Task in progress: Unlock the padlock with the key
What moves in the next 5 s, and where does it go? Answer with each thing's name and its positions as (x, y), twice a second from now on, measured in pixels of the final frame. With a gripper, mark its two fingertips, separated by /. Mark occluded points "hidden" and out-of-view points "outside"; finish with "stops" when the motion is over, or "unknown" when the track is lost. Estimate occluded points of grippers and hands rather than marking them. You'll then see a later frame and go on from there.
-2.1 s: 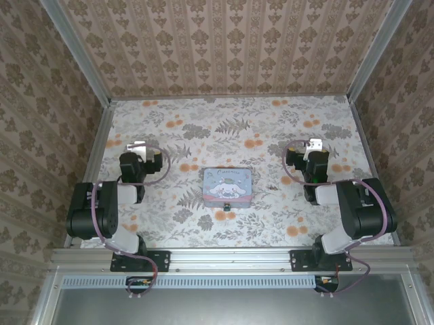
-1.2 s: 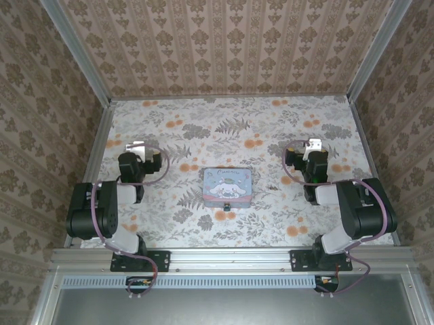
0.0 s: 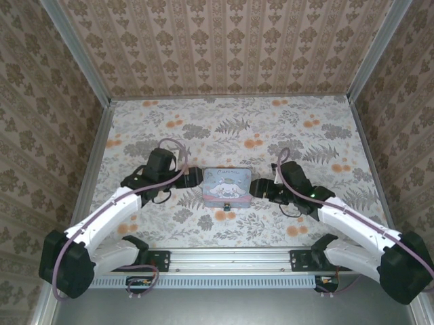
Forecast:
blue cartoon tin box: (227, 188) (227, 188) (220, 177) (222, 169) stops
small dark padlock: (227, 208) (227, 208) (220, 196) (221, 188) stops
robot's left gripper: (178, 176)/(199, 174) (193, 188)/(210, 185) (198, 178)/(210, 174) (199, 172)/(212, 167) (185, 164)/(202, 157) (187, 169)/(205, 163) (193, 175)/(211, 169) (193, 174)/(211, 169) (194, 174)/(212, 169) (195, 174)/(212, 167) (193, 172)/(210, 165)
robot's right gripper: (250, 188)/(264, 192) (243, 192)/(255, 195) (236, 181)/(243, 182) (231, 170)/(245, 174) (262, 170)/(277, 175) (263, 183)/(276, 185) (261, 190)/(273, 191) (262, 194)/(273, 194) (265, 195)/(273, 194) (270, 194)/(270, 194) (268, 194)/(269, 194)

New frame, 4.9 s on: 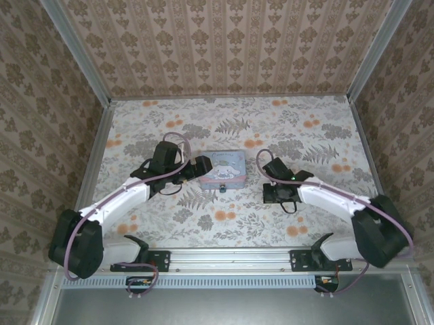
small silver key: hidden hidden (239, 176) (227, 173) (227, 173) (227, 173) (226, 173) (226, 172) (222, 165) (219, 155) (218, 149)
robot's left gripper: (193, 173)/(210, 166) (201, 171)/(217, 166) (219, 171)/(228, 167) (223, 170)/(229, 167) (225, 168)/(228, 167) (225, 168)/(228, 167) (227, 169)/(229, 168) (228, 168)/(228, 168) (220, 159)/(220, 159) (220, 146)/(220, 146) (219, 141)/(219, 141)
robot's right gripper: (269, 196)/(270, 196) (259, 187)/(260, 187) (242, 177)/(242, 177) (230, 174)/(231, 174) (228, 174)/(228, 175) (228, 174)/(228, 175) (228, 174)/(228, 174) (228, 174)/(228, 174) (241, 160)/(249, 166) (229, 150)/(233, 152) (219, 149)/(221, 150)

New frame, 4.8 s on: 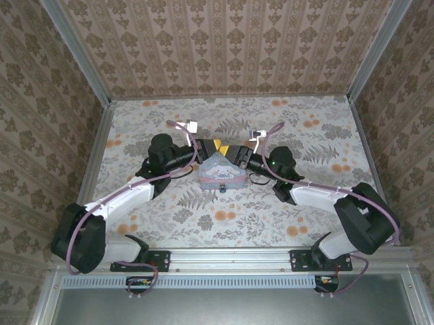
small silver key: (218, 150) (218, 149) (218, 149) (218, 150) (221, 155) (224, 160) (228, 159) (232, 162) (225, 165) (223, 163) (223, 160)
robot's left gripper: (220, 142)/(220, 142) (219, 141)/(219, 141) (221, 141)/(221, 141) (221, 141)/(221, 141) (203, 142)/(211, 141) (208, 167)/(218, 164) (217, 163)/(225, 158) (204, 161)/(210, 151) (212, 157)/(215, 148) (221, 155)/(223, 147) (222, 152)/(223, 146)
robot's right gripper: (221, 148)/(224, 150) (218, 149)/(220, 150) (218, 149)/(219, 149) (219, 149)/(219, 149) (222, 153)/(222, 153) (228, 159)/(228, 159) (232, 158)/(233, 158) (236, 162)/(236, 162) (229, 165)/(229, 165) (224, 164)/(224, 164) (226, 161)/(226, 161)

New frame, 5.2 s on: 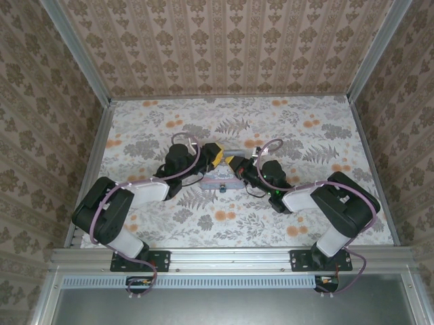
small silver key: (224, 159) (224, 159) (224, 158) (223, 155) (222, 151) (226, 149) stops
robot's left gripper: (222, 154)/(223, 149) (222, 154)/(223, 151) (224, 154)/(224, 154) (223, 154)/(223, 154) (221, 145)/(221, 145) (226, 140)/(226, 140) (229, 142)/(229, 142) stops
robot's right gripper: (227, 159)/(227, 160) (227, 159)/(227, 160) (227, 159)/(227, 159) (230, 158)/(232, 163) (244, 152)/(251, 159) (249, 144)/(258, 151) (235, 148)/(237, 150) (233, 148)/(235, 149) (231, 149)/(233, 149) stops

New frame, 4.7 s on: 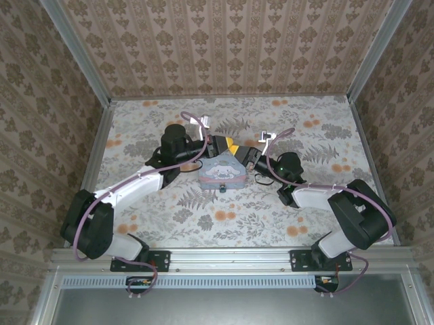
blue cartoon tin box: (222, 169) (222, 169) (222, 169) (222, 169) (223, 169) (225, 165) (226, 162) (228, 160) stops
small silver key: (229, 148) (229, 147) (229, 148) (230, 151) (227, 156) stops
robot's left gripper: (232, 142)/(232, 142) (232, 141)/(232, 141) (208, 150)/(217, 147) (214, 193)/(229, 198) (216, 194)/(230, 199) (217, 189)/(230, 194) (224, 182)/(236, 188) (227, 180)/(238, 184) (228, 179)/(239, 182) (229, 180)/(242, 183) (227, 178)/(236, 179)
robot's right gripper: (230, 147)/(230, 148) (230, 147)/(230, 147) (232, 150)/(232, 150) (231, 152)/(232, 153) (229, 158)/(230, 158) stops

